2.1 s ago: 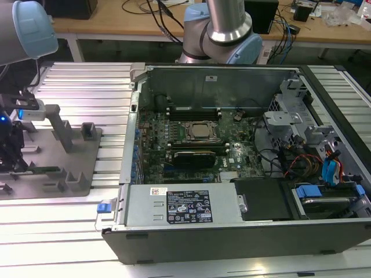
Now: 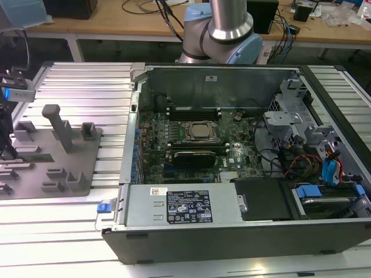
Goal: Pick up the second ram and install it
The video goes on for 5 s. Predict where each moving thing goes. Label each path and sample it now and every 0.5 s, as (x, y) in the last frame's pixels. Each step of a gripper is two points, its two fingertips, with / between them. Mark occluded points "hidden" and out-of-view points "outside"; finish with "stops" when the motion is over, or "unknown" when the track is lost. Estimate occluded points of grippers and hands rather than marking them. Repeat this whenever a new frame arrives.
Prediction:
green RAM stick: (19, 158) (14, 152) (11, 148) (7, 143) (2, 137) (1, 131) (0, 125) (0, 117) (0, 110) (0, 99) (0, 97)
gripper: (14, 167)/(14, 167) (11, 163)/(11, 163) (7, 157)/(7, 157) (3, 153)/(3, 153) outside outside outside outside outside outside outside

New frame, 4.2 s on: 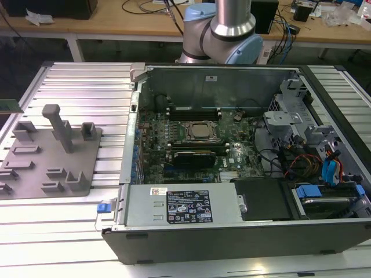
green RAM stick: (0, 107) (0, 98) (0, 96) (0, 96) (4, 96) (13, 96) (22, 96) (31, 97) (40, 97) (54, 97) (75, 96)
gripper: outside outside outside outside outside (4, 107)/(4, 107) (15, 106)/(15, 106) (28, 106)/(28, 106) (37, 106)/(37, 106) (49, 106)/(49, 106) (68, 106)/(68, 106)

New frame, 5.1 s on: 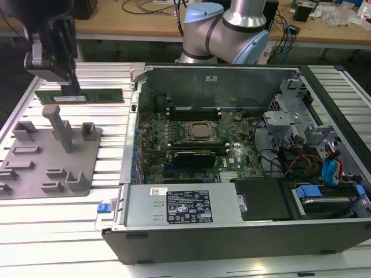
green RAM stick: (79, 96) (106, 96) (131, 97) (152, 98) (176, 98) (190, 100) (196, 102) (196, 104) (195, 107) (196, 110) (196, 113)
gripper: (72, 106)/(72, 106) (96, 106)/(96, 106) (120, 106)/(120, 106) (148, 106)/(148, 106) (163, 105)/(163, 105) (186, 106)/(186, 106) (191, 109)/(191, 109) (190, 109)/(190, 109) (189, 111)/(189, 111) (190, 115)/(190, 115) (190, 121)/(190, 121)

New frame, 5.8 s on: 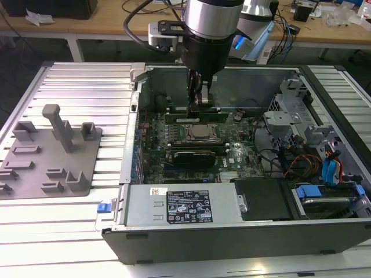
green RAM stick: (196, 118) (197, 121) (197, 124) (198, 127) (199, 130) (199, 131) stops
gripper: (190, 125)/(190, 125) (191, 128)/(191, 128) (192, 130)/(192, 130) (193, 133)/(193, 133) (193, 135)/(193, 135) (193, 137)/(193, 137) stops

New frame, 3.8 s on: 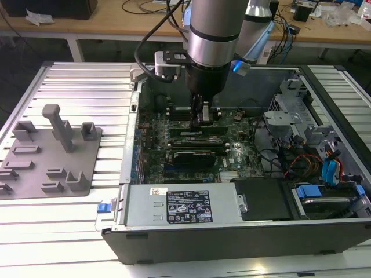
green RAM stick: (199, 132) (199, 133) (198, 134) (198, 134) (200, 136) (200, 137) (200, 138) (200, 139) stops
gripper: (193, 137)/(193, 137) (193, 137)/(193, 137) (193, 138)/(193, 138) (192, 140)/(192, 140) (193, 140)/(193, 140) (194, 141)/(194, 141) (194, 143)/(194, 143) (195, 144)/(195, 144) stops

